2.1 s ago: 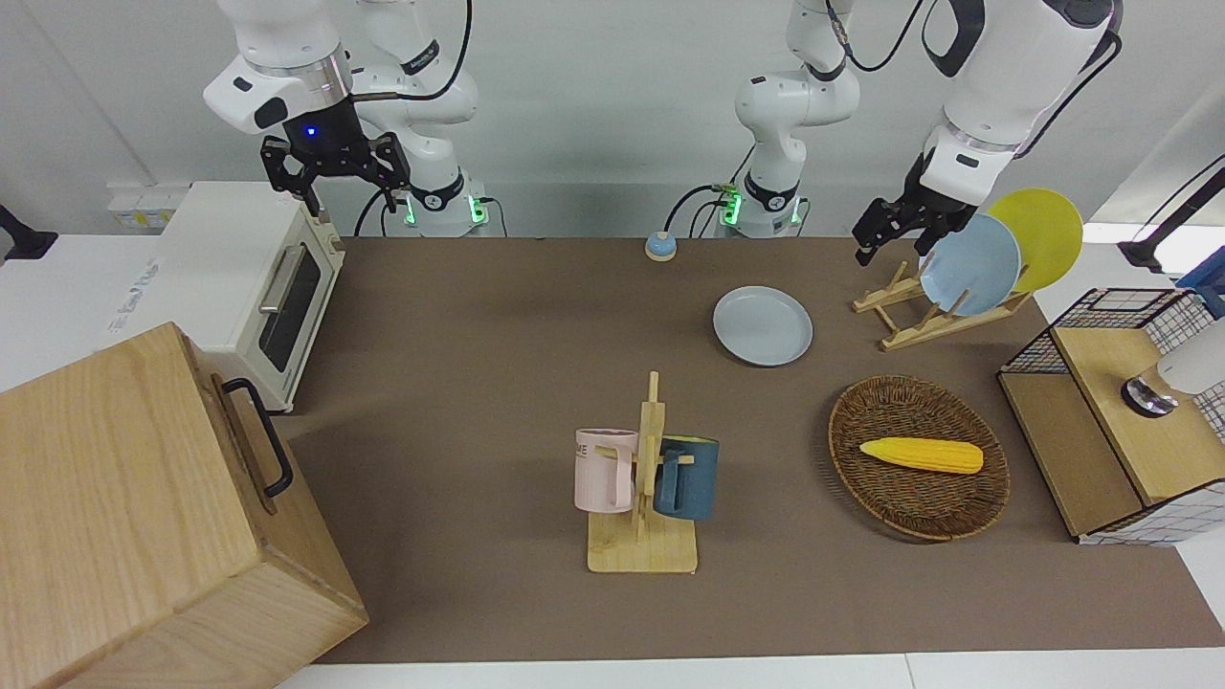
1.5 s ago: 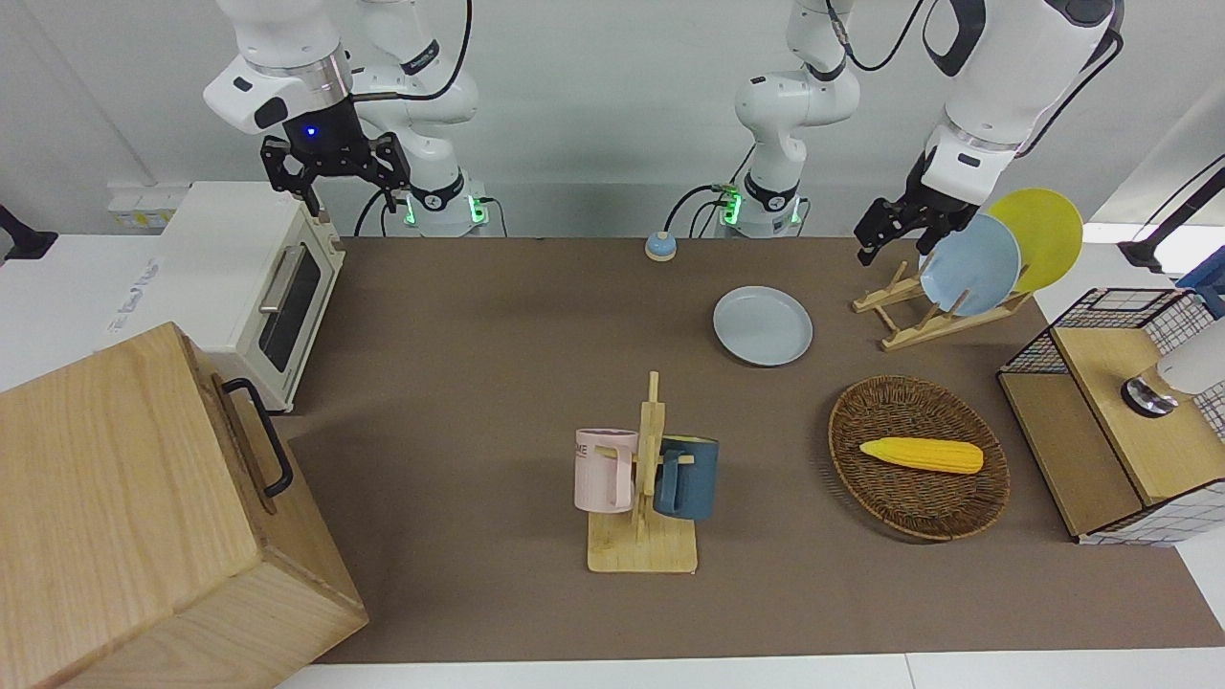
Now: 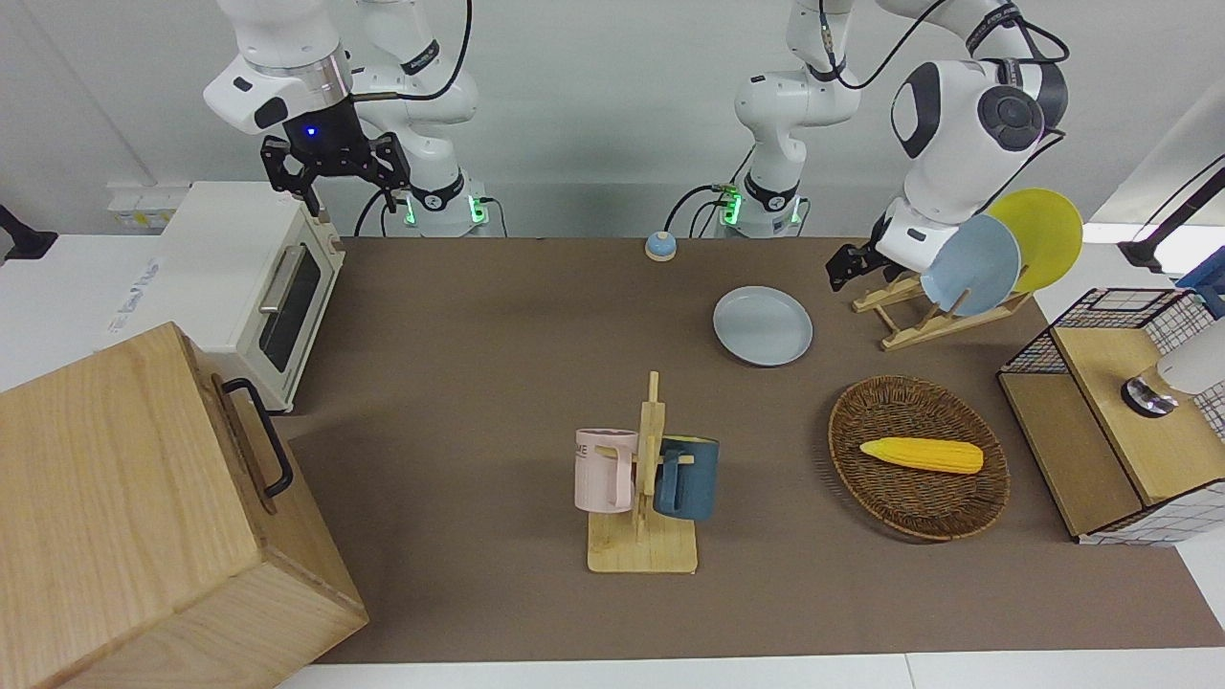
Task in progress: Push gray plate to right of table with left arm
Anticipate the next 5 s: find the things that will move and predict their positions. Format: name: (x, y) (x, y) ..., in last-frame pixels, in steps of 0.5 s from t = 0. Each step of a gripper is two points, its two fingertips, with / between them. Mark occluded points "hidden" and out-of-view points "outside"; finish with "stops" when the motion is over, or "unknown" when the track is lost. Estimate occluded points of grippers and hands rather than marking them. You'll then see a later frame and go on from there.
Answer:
gray plate: (762, 325) (762, 325) (762, 325) (762, 325) (762, 325) (762, 325) (762, 325) (758, 327) (738, 328) (697, 324) (664, 322)
robot's left gripper: (835, 286)/(884, 277) (822, 297)/(868, 291) (812, 305)/(853, 299) (798, 308)/(838, 302) (797, 310)/(829, 306) (801, 315)/(821, 312) (800, 318)/(809, 317) (804, 317)/(805, 317) (783, 317)/(784, 317) (747, 313)/(747, 313) (701, 309)/(702, 309)

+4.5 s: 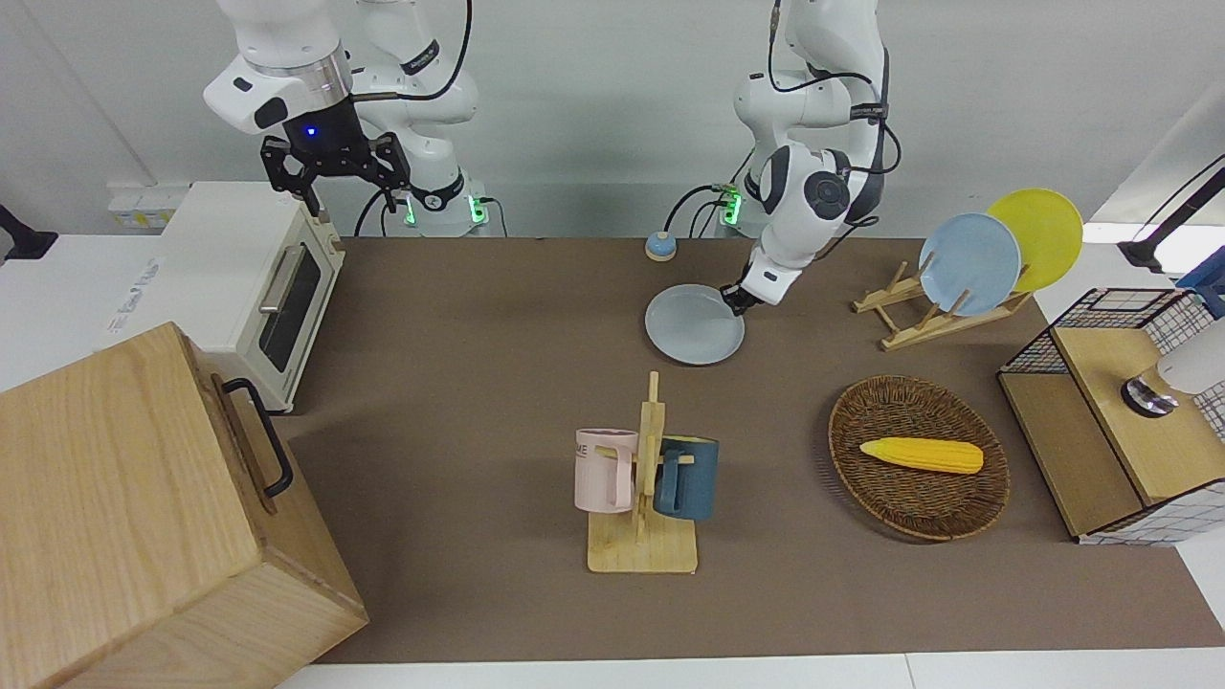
gray plate: (695, 323) (662, 322) (629, 321) (594, 320) (557, 322) (547, 323) stops
robot's left gripper: (743, 313)/(744, 312) (698, 309)/(700, 309) (661, 307)/(662, 307) (619, 306)/(620, 305) (601, 306)/(602, 306) (591, 307)/(592, 307) (580, 310)/(590, 308) (566, 305)/(605, 295) (611, 293)/(653, 284) (699, 298)/(741, 288) (753, 288)/(799, 278)

